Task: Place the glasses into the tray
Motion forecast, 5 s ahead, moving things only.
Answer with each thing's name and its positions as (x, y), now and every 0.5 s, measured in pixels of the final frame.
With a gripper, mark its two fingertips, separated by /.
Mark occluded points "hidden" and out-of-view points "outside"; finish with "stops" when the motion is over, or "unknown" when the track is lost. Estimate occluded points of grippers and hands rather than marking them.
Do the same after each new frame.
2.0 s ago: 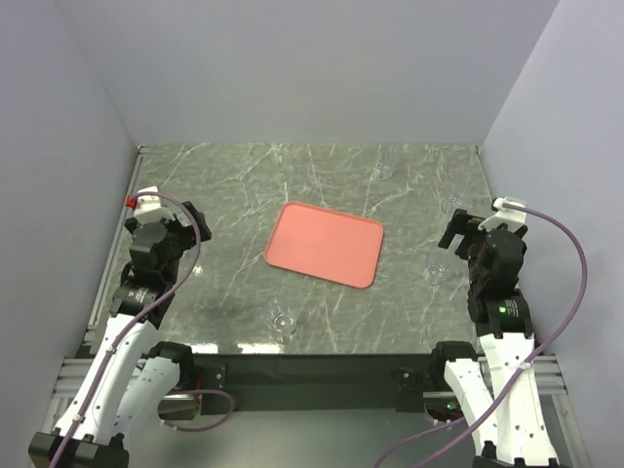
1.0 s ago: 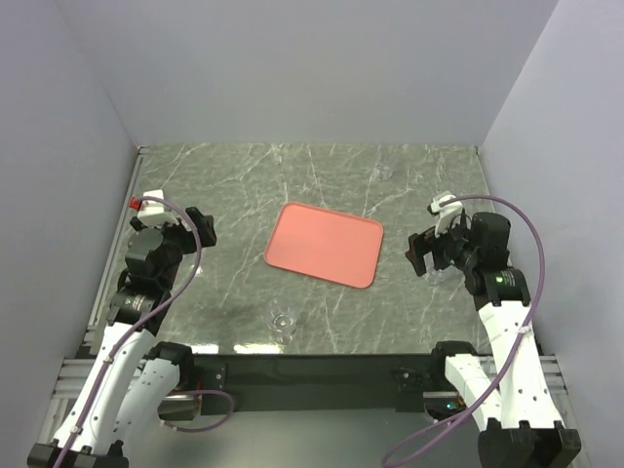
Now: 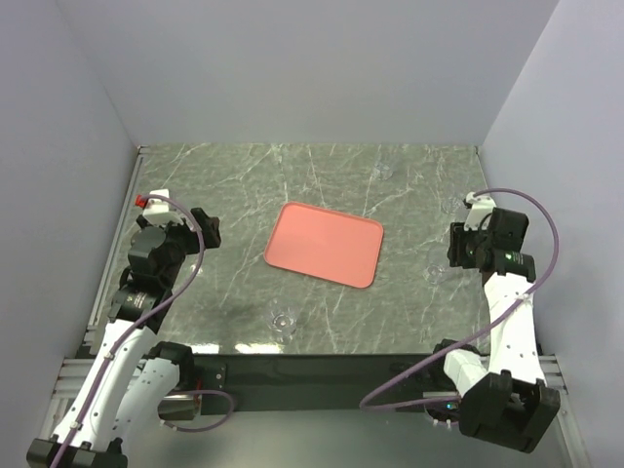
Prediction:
clear glass: (438, 267) (438, 267) (438, 267) (432, 269) (410, 262) (374, 248) (342, 240) (316, 227) (302, 222) (296, 221) (296, 217)
robot's right gripper: (449, 254)/(464, 253) (455, 258)/(463, 259) (454, 264)/(457, 264) (451, 262)/(451, 262) (432, 249)/(432, 249) (387, 236)/(387, 236) (351, 227)/(351, 227) (319, 214)/(319, 214) (310, 207)/(310, 207) (303, 206)/(303, 206) (297, 201)/(304, 195)

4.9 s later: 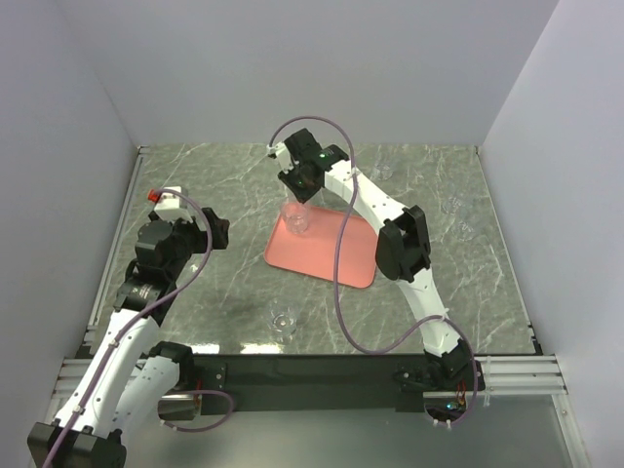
clear glass: (282, 317) (282, 317) (282, 317) (282, 317) (282, 317) (282, 317) (283, 317) (290, 320) (298, 297) (312, 265) (328, 233)
robot's left gripper: (194, 222)/(227, 221) (199, 223)/(232, 223) (212, 229)/(241, 227) (224, 255)/(247, 249) (235, 287)/(250, 278) (245, 305)/(259, 297) (257, 321)/(271, 317) (271, 318)/(271, 318) (277, 295)/(277, 295) (285, 258)/(285, 258) (312, 233)/(312, 233)
robot's right gripper: (299, 202)/(303, 197) (302, 202)/(312, 191) (351, 227)/(362, 213) (390, 262)/(404, 250) (401, 254)/(416, 243) stops

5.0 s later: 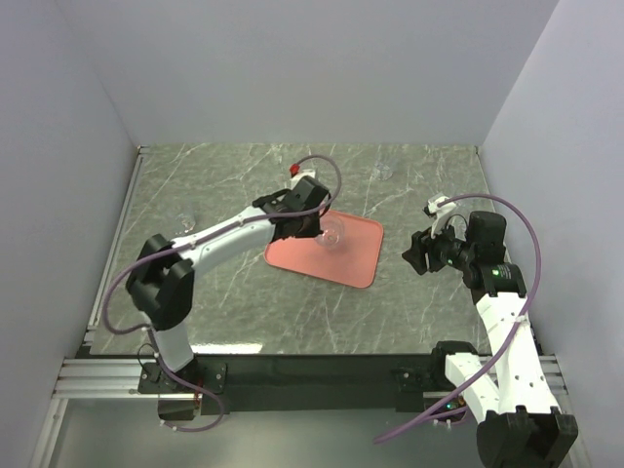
clear glass: (330, 231) (333, 221) stops
robot's left gripper: (314, 231)/(314, 231) (319, 218)/(319, 218) (317, 214)/(317, 214) (314, 211)/(319, 211) (312, 196)/(324, 196) (260, 201)/(288, 202) (212, 216)/(248, 216) (204, 216)/(241, 216) stops
robot's right gripper: (403, 254)/(418, 243) (403, 253)/(419, 243) (404, 254)/(419, 243) (404, 253)/(419, 243) (406, 253)/(422, 243) (408, 250)/(424, 242) (417, 216)/(434, 212) (450, 200)/(465, 203) (453, 211)/(466, 213) (457, 217)/(461, 218) (456, 220)/(456, 220)

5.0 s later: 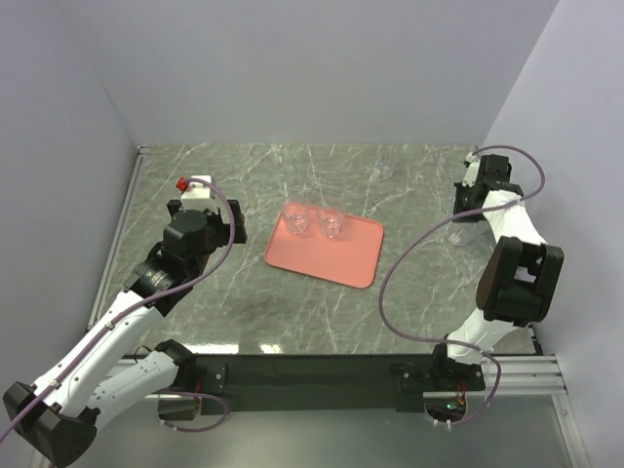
clear glass: (462, 231) (436, 229) (401, 232) (380, 232) (365, 230) stops
robot's left gripper: (205, 215)/(242, 215) (204, 215)/(242, 215) (205, 215)/(242, 215) (205, 215)/(242, 215) (206, 216)/(243, 216) (206, 216)/(243, 217) (207, 217)/(244, 218) (206, 219)/(242, 219) (180, 225)/(213, 214) (175, 228)/(203, 215) (181, 234)/(194, 227)
robot's right gripper: (456, 220)/(456, 220) (431, 216)/(431, 216) (396, 224)/(396, 224) (373, 228)/(373, 228) (355, 225)/(355, 225) (351, 225)/(354, 222) (356, 216)/(363, 210) (389, 233)/(399, 224) (394, 252)/(403, 245) stops

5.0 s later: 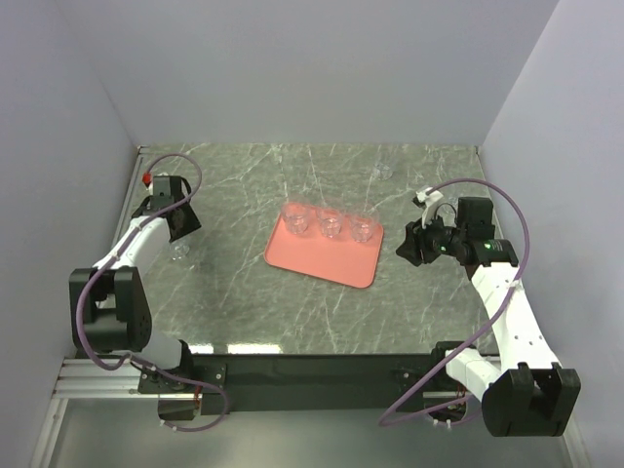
clear glass: (175, 245) (183, 247) (206, 248) (251, 252) (273, 251) (284, 247) stops
robot's left gripper: (181, 234)/(194, 227) (186, 231)/(186, 231) (202, 231)/(203, 230) (253, 240)/(253, 240) (280, 240)/(281, 240) (295, 237)/(295, 237) (290, 236)/(305, 238) (274, 219)/(304, 224) (221, 221)/(259, 224) (207, 224)/(245, 225) (205, 225)/(243, 225)
robot's right gripper: (397, 250)/(407, 243) (399, 249)/(409, 242) (399, 249)/(409, 241) (400, 249)/(410, 241) (401, 249)/(411, 241) (401, 248)/(412, 241) (402, 249)/(413, 242) (407, 247)/(418, 240) (421, 225)/(434, 221) (437, 199)/(451, 196) (442, 189)/(455, 186)

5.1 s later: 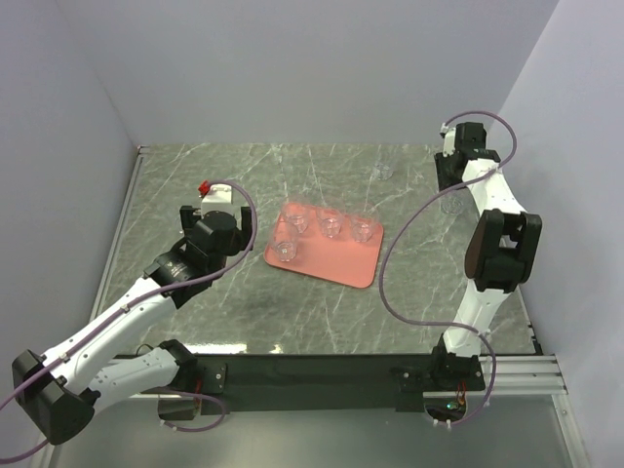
clear glass: (453, 199) (459, 202) (460, 214) (447, 229) (419, 243) (369, 246) (342, 255) (324, 249) (320, 245) stops
robot's left gripper: (205, 225)/(243, 226) (204, 224)/(242, 224) (204, 224)/(242, 225) (204, 224)/(242, 225) (205, 224)/(243, 225) (204, 224)/(242, 225) (199, 224)/(238, 223) (198, 224)/(236, 223) (195, 225)/(234, 223) stops
robot's right gripper: (444, 190)/(456, 188) (452, 198)/(457, 197) (451, 202)/(451, 202) (443, 217)/(443, 217) (419, 232)/(419, 232) (376, 250)/(376, 250) (342, 260)/(342, 260) (322, 251)/(322, 251) (316, 247)/(316, 247) (311, 252)/(312, 244) (322, 237)/(323, 228)

